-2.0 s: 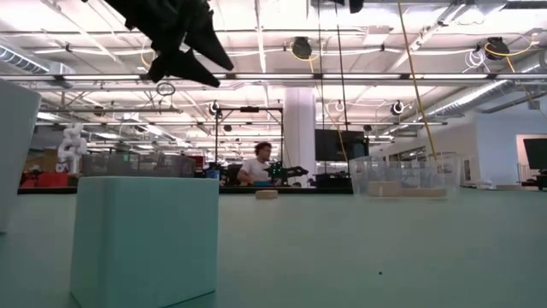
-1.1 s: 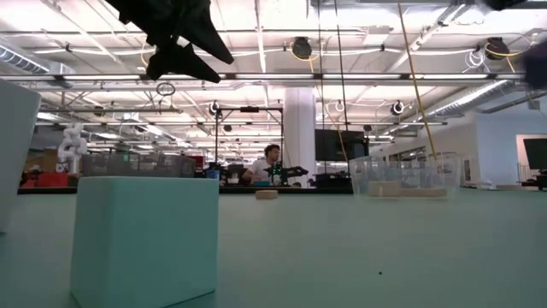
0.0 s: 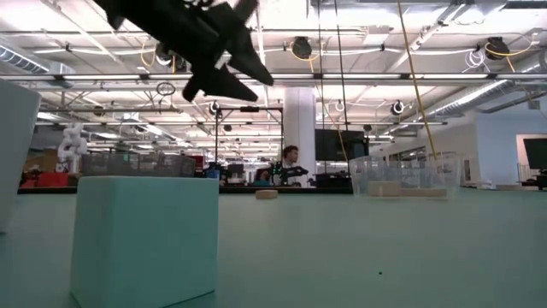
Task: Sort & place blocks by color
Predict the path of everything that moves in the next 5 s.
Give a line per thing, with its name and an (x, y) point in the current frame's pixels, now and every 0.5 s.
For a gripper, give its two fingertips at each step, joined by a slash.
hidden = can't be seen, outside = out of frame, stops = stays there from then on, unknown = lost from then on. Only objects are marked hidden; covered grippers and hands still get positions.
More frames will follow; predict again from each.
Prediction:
wooden block: (267, 194) (267, 194) (267, 194) (268, 186) (271, 172) (273, 158) hidden hidden (268, 27) (267, 33) (266, 42)
robot's left gripper: (256, 97)/(271, 82) (249, 161)/(267, 153) (254, 175)/(272, 171) (252, 190)/(270, 190) (254, 197)/(269, 197) (270, 162)/(280, 161) (285, 29)/(295, 20) outside (260, 24)/(271, 19) (258, 35)/(269, 31) (254, 39)/(269, 34)
robot's right gripper: outside outside outside outside outside outside/(494, 81) (386, 90)/(383, 108) (372, 19)/(367, 55) outside/(323, 26) (266, 6)/(275, 44) (265, 31)/(266, 35)

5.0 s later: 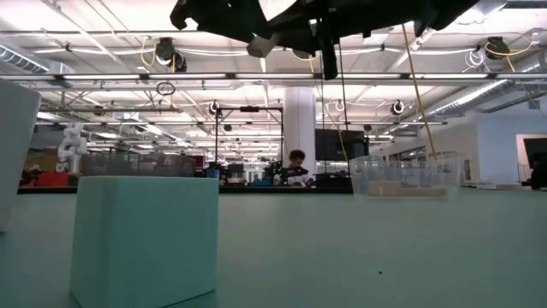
wooden block: (266, 42) (305, 62) (343, 83) (382, 104) (398, 139) (414, 172) (429, 188) stops
teal block: (144, 242) (144, 242) (144, 242) (144, 242) (144, 242) (144, 242) (144, 242) (144, 242) (150, 242) (186, 152) (227, 19)
robot's left gripper: (254, 39)/(269, 34) (254, 36)/(269, 29) (260, 37)/(275, 26) (259, 52)/(274, 38) (237, 112)/(250, 95) (237, 104)/(244, 78) (198, 59)/(167, 6) (178, 94)/outside (193, 216)/(18, 215) (210, 186)/(155, 173) outside
robot's right gripper: (265, 31)/(266, 35) (293, 16)/(295, 19) outside/(323, 0) (372, 98)/(374, 98) (385, 117)/(390, 117) (383, 137)/(395, 136) (359, 107)/(374, 120) (354, 99)/(368, 114) stops

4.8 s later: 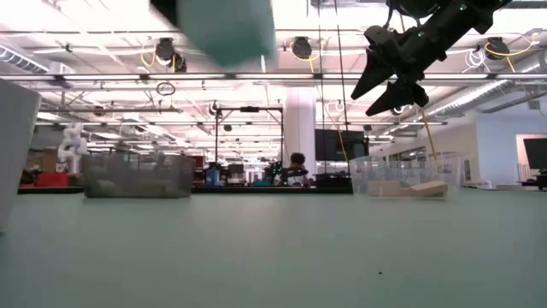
teal block: (227, 19) hidden hidden hidden (125, 2) hidden hidden hidden hidden hidden hidden
robot's left gripper: (254, 12)/outside outside outside outside outside outside outside outside (154, 14)/outside (167, 9)/outside (156, 48)/(151, 35)

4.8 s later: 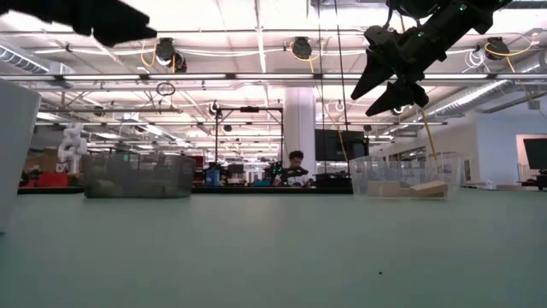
robot's left gripper: (159, 31)/(151, 17) (154, 61)/(149, 50) (151, 73)/(146, 62) (151, 80)/(146, 69) stops
robot's right gripper: (353, 97)/(366, 113) (353, 97)/(366, 113) (353, 97)/(366, 113) (353, 97)/(366, 113) (353, 97)/(366, 113) (354, 78)/(363, 95) (386, 45)/(387, 63) (402, 50)/(400, 67) (413, 40)/(406, 57) (423, 36)/(412, 53) (419, 48)/(414, 62)

